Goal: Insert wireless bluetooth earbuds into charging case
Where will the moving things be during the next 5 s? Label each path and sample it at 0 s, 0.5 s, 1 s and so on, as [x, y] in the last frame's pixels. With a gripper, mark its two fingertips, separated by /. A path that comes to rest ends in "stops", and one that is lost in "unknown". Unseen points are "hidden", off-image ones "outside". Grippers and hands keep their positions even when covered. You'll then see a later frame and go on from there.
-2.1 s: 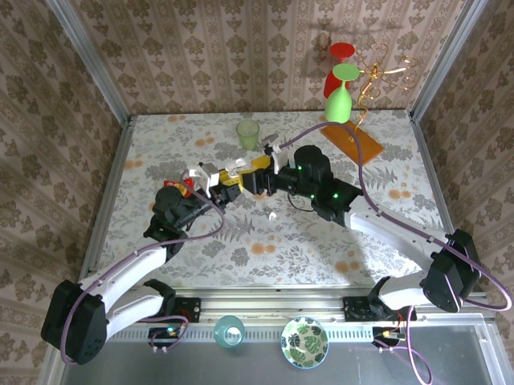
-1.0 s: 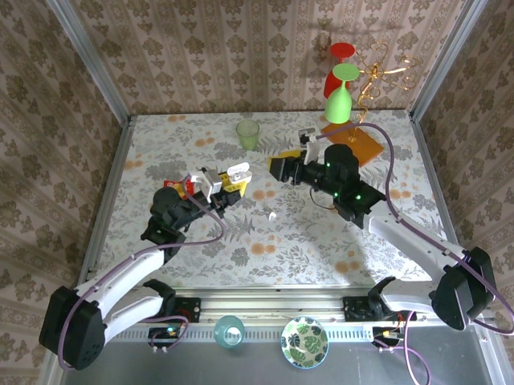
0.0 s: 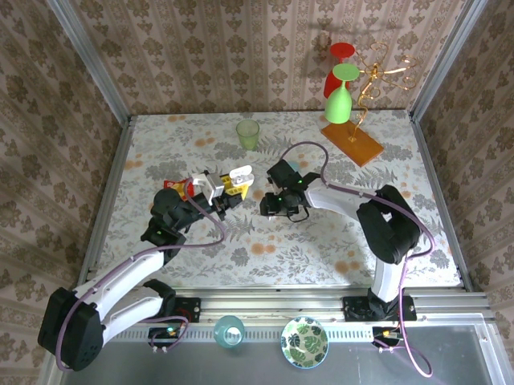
white earbud: [272, 216] hidden [286, 219] [286, 218] hidden hidden hidden hidden hidden [247, 185] [247, 185]
robot's right gripper: [264, 211]/[274, 211] [266, 218]/[274, 217] [279, 215]/[286, 214] [277, 211]/[288, 208] [279, 214]/[287, 211] [279, 216]/[286, 213] [280, 213]/[286, 211] [273, 180]/[278, 179] [260, 169]/[263, 166] [250, 178]/[253, 174] [251, 180]/[254, 176]

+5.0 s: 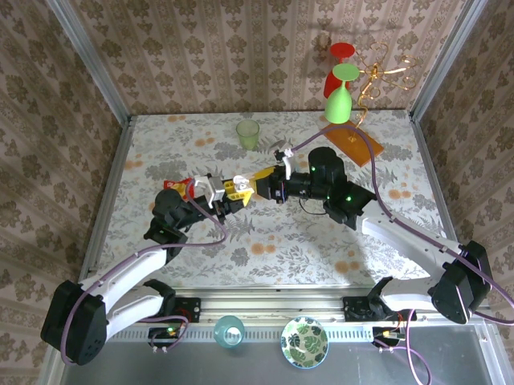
robot's left gripper: [247, 185]/[250, 191] [247, 185]/[250, 190] [248, 185]/[250, 190] [243, 180]/[247, 185] [243, 184]/[247, 188] [244, 187]/[248, 191] [245, 188]/[248, 193] [245, 187]/[248, 191] [244, 190]/[247, 194] [246, 196]/[248, 201] [247, 194]/[249, 199]
robot's right gripper: [251, 180]/[254, 176] [248, 180]/[255, 173] [251, 179]/[262, 171] [255, 173]/[265, 168] [250, 176]/[260, 173] [248, 180]/[254, 178] [246, 182]/[252, 179] [248, 185]/[254, 182] [247, 187]/[250, 184] [249, 195]/[251, 190] [248, 192]/[251, 178]

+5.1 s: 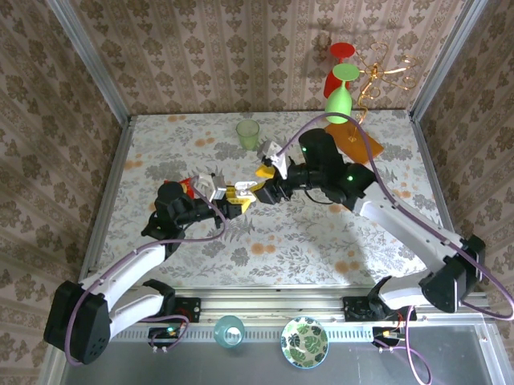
white charging case: [246, 190] [248, 192] [249, 194] [250, 194] [252, 197] [254, 199] [255, 198] [253, 198] [256, 194] [276, 184] [292, 194]
robot's left gripper: [247, 194]/[249, 199] [249, 194]/[251, 200] [251, 196]/[252, 202] [251, 195]/[252, 200] [254, 200]/[255, 206] [254, 200]/[255, 206] [257, 199]/[257, 204] [257, 200]/[257, 205] [250, 182]/[256, 211] [241, 187]/[258, 214] [242, 191]/[258, 217]
robot's right gripper: [250, 188]/[256, 173] [246, 172]/[259, 163] [249, 182]/[263, 174] [257, 193]/[268, 181] [253, 178]/[265, 171] [258, 196]/[266, 186] [263, 207]/[267, 189] [259, 202]/[260, 196] [261, 197]/[262, 193] [281, 181]/[284, 181] [290, 192]/[294, 193]

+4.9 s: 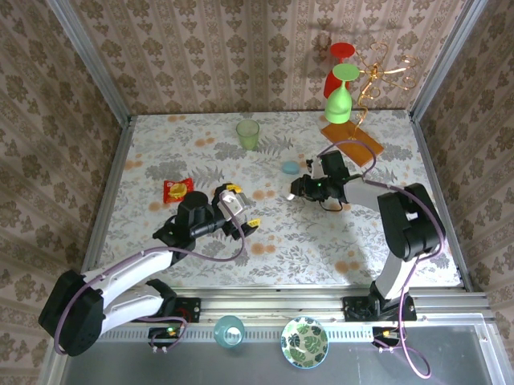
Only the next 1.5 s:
robot's left gripper: [242, 191]/[258, 217] [225, 180]/[247, 202] [169, 182]/[199, 187] [157, 184]/[185, 186]
robot's right gripper: [290, 189]/[293, 191] [294, 180]/[308, 184] [334, 172]/[364, 171] [347, 180]/[376, 181]

